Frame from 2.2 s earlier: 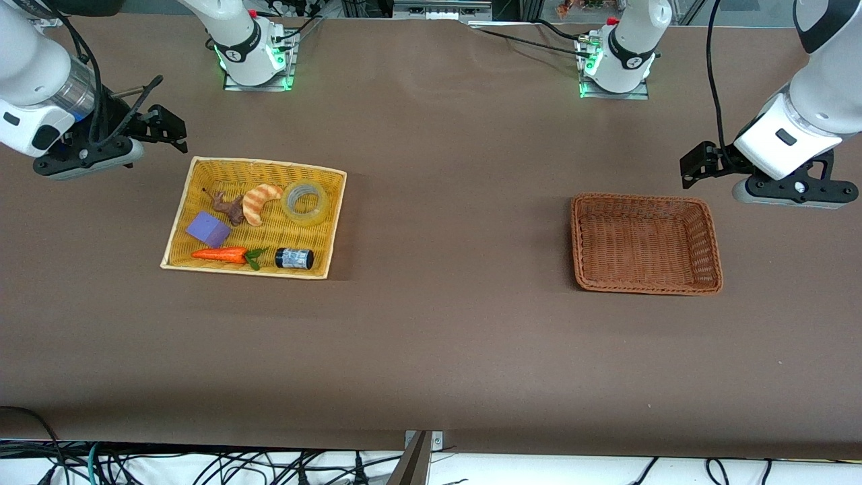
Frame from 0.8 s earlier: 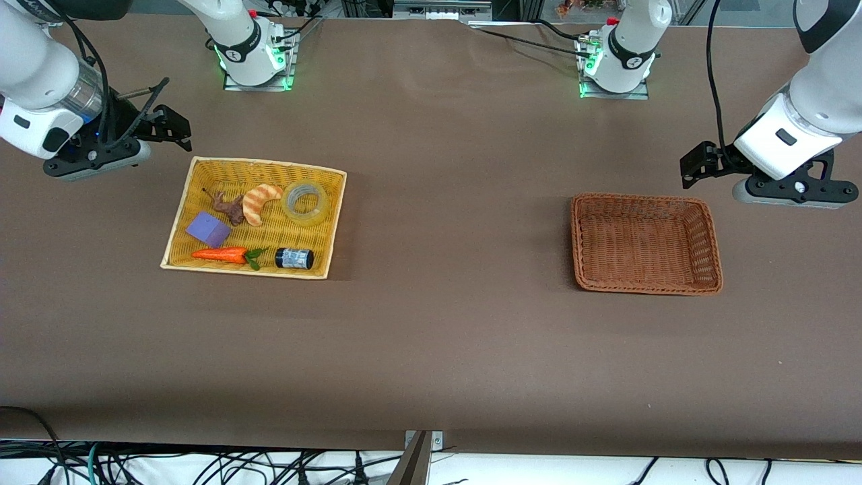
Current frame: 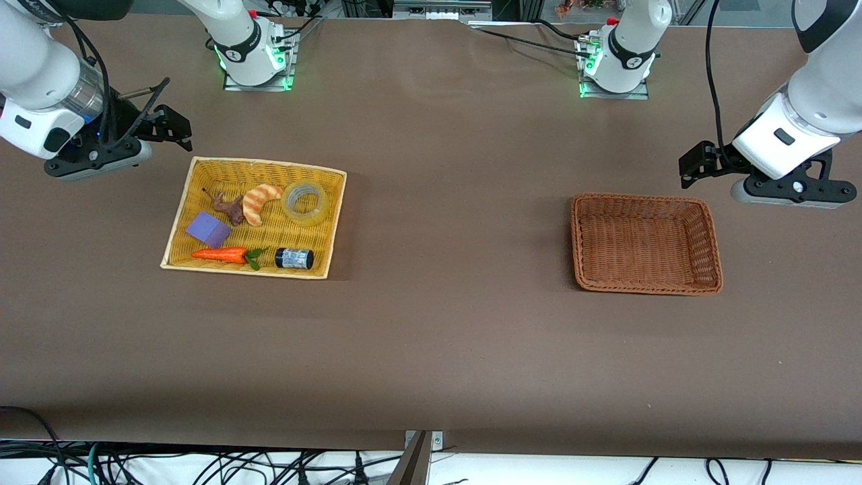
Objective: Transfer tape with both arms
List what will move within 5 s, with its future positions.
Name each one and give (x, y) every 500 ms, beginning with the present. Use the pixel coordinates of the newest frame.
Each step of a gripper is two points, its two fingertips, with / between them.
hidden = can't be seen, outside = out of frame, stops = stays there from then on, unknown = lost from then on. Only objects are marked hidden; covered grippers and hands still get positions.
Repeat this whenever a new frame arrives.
yellowish tape roll: (306, 202) (306, 202) (306, 202) (306, 202) (306, 202) (306, 202) (306, 202) (305, 203) (312, 201) (366, 191) (452, 189)
robot's right gripper: (139, 161)/(188, 147) (138, 161)/(187, 148) (138, 161)/(187, 148) (158, 164)/(205, 152) (217, 186)/(259, 177) (248, 198)/(284, 192) (265, 203)/(300, 198) (280, 203)/(295, 201) (274, 202)/(283, 200) (338, 187)/(347, 186) (438, 183)/(446, 184)

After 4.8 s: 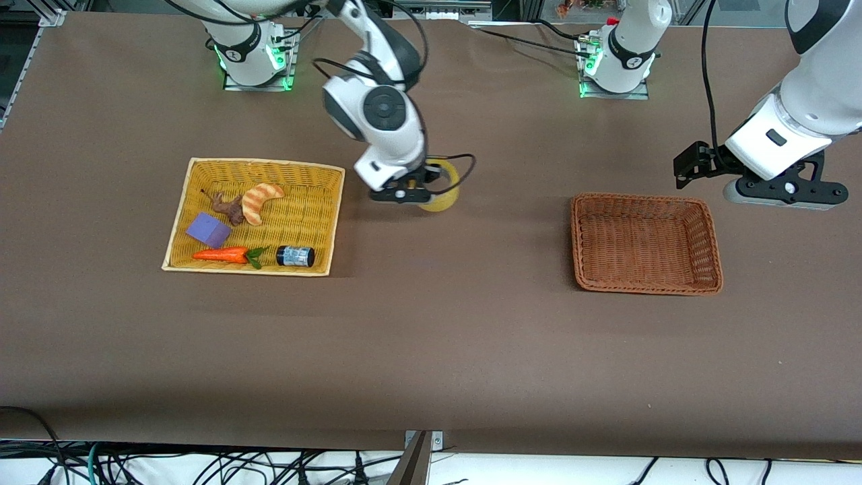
yellowish tape roll: (435, 186) (478, 193) (478, 198) (478, 198) (478, 198) (478, 198) (478, 198) (478, 198) hidden (616, 195) (619, 210)
robot's left gripper: (680, 183)/(735, 188) (680, 183)/(735, 188) (679, 183)/(735, 188) (670, 181)/(725, 188) (560, 170)/(604, 188) (486, 184)/(516, 205) (485, 193)/(508, 212) (494, 204)/(499, 209) (519, 194)/(525, 200) (627, 205)/(635, 212) (649, 253)/(655, 260)
robot's right gripper: (412, 183)/(421, 183) (456, 188)/(464, 189) (454, 195)/(470, 197) (378, 198)/(419, 200) (231, 186)/(278, 178) (160, 189)/(207, 179) stops

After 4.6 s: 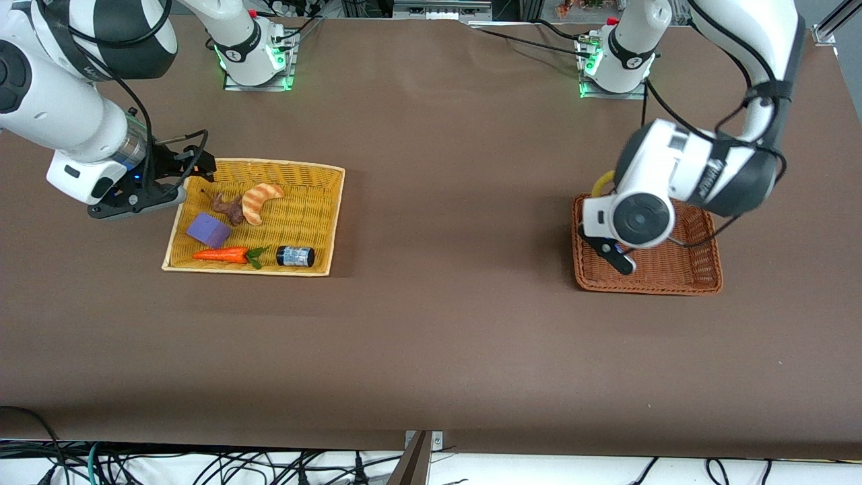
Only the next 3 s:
yellowish tape roll: (616, 195) (620, 213) (623, 231) (627, 248) stops
robot's left gripper: (635, 210)/(643, 217) (647, 254)/(653, 261) (637, 253)/(655, 274) (645, 209)/(697, 226) (696, 197)/(751, 206) (685, 190)/(738, 198) (686, 188)/(739, 197)

